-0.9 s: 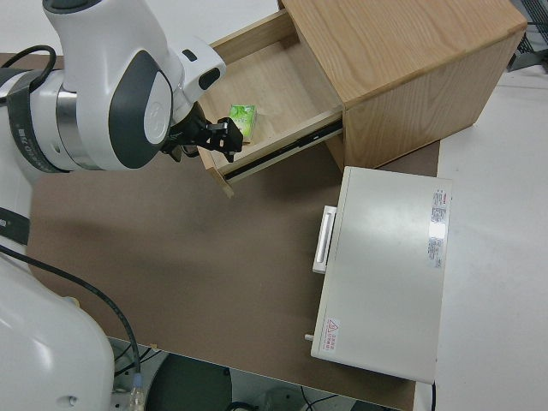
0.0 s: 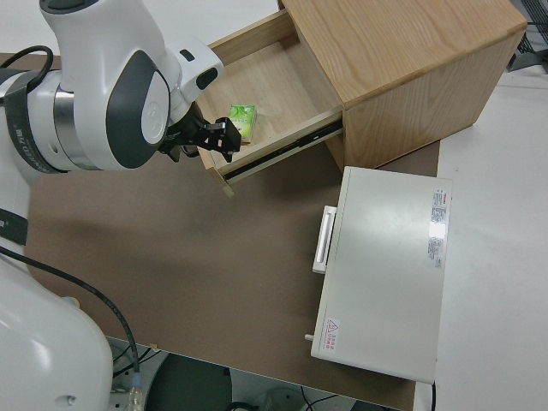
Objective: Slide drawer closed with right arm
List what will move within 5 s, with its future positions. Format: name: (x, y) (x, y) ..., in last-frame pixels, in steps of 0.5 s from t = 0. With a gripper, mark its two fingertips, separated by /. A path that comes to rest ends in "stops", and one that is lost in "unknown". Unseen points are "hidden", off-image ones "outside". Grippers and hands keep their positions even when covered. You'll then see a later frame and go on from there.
wooden drawer with black handle: (252, 98) (252, 98) (252, 98) (252, 98) (252, 98) (252, 98) (252, 98) (258, 95) (266, 91) (277, 85) (294, 77)
green tissue pack: (241, 123) (241, 123) (241, 123) (241, 123) (241, 123) (241, 123) (241, 123) (247, 120) (255, 116) (267, 110) (284, 102)
black robot gripper: (230, 160)/(237, 149) (212, 171)/(218, 160) (162, 178)/(168, 168) (109, 185)/(117, 176) (107, 190)/(115, 180) (129, 181)/(137, 171) (159, 168)/(166, 158) (174, 155)/(181, 146) (187, 142)/(194, 133) (203, 133)/(209, 124) (222, 127)/(228, 119)

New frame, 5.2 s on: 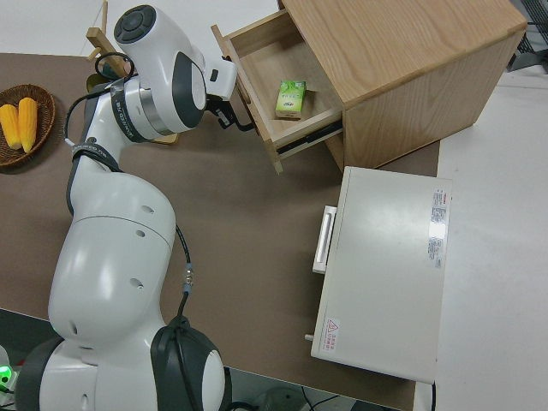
wooden drawer with black handle: (301, 74) (334, 58) (350, 51) (364, 44) stops
green tissue pack: (291, 99) (324, 84) hidden hidden hidden hidden hidden hidden hidden hidden hidden
black robot gripper: (230, 125)/(235, 116) (266, 111)/(272, 102) (283, 107)/(289, 98) (299, 105)/(305, 96) (295, 102)/(301, 93) (282, 106)/(289, 97) (267, 117)/(274, 106) (252, 127)/(260, 115) (245, 139)/(252, 127) (239, 151)/(247, 139) (234, 164)/(241, 151)

